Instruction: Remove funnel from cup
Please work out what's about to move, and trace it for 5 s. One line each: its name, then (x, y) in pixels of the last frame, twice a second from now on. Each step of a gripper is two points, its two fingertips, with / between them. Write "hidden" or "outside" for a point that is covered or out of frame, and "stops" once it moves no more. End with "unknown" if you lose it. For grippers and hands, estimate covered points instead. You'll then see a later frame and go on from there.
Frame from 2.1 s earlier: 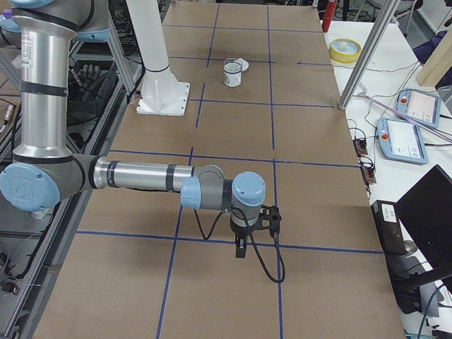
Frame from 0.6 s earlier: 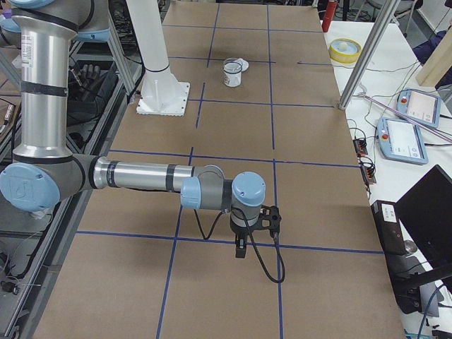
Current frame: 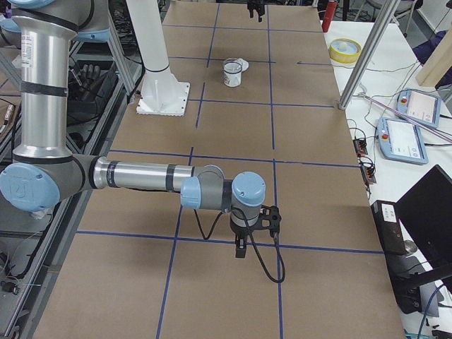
clear funnel: (232, 66) (232, 66) (232, 66) (232, 66) (232, 66) (231, 65) (231, 64) (252, 62) (272, 60) (292, 57) (293, 63)
robot's left gripper: (251, 21)/(258, 25) (245, 35)/(256, 40) (235, 52)/(248, 57) (234, 63)/(246, 68) (232, 68)/(242, 73) (233, 72)/(238, 74) (241, 69)/(241, 69) (258, 54)/(259, 55) (281, 43)/(281, 42) (296, 50)/(297, 50) (298, 59)/(299, 59)

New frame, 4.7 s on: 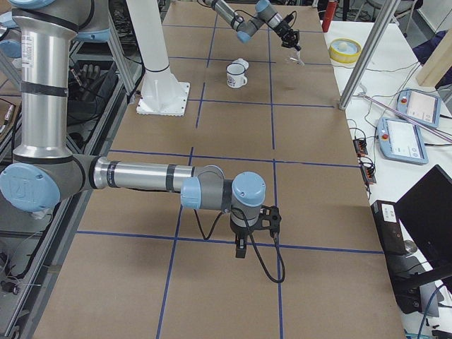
clear funnel: (295, 59) (292, 66) (289, 73) (286, 75) stops
white lid with knob: (240, 65) (240, 65) (240, 65) (240, 65) (240, 65) (240, 65) (240, 65) (240, 65) (241, 65) (241, 61) (242, 53)
robot's left gripper: (298, 53)/(299, 53) (297, 62)/(297, 62) (292, 69)/(292, 68) (286, 71)/(292, 67) (269, 62)/(279, 58) (251, 49)/(260, 53) (244, 52)/(252, 57) (237, 59)/(245, 65) (236, 62)/(242, 67) (238, 61)/(241, 63) (239, 49)/(242, 52)

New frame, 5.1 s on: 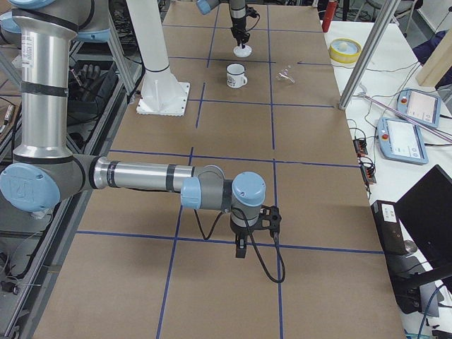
white lid with knob: (242, 51) (237, 59) (234, 65) stops
robot's left gripper: (238, 49)/(242, 51) (233, 56)/(237, 59) (229, 63)/(233, 66) (230, 64)/(234, 67) (230, 64)/(234, 67) (231, 64)/(235, 67) (232, 64)/(236, 67) (232, 65)/(236, 68) (230, 61)/(239, 68) (246, 44)/(252, 52) (259, 19)/(261, 26)

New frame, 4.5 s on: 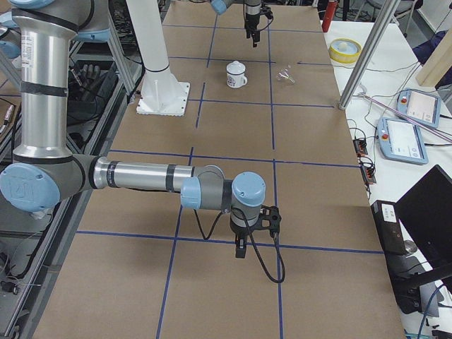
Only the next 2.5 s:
robot's left gripper: (247, 42)/(253, 50) (259, 17)/(261, 24) outside/(262, 5) outside outside outside

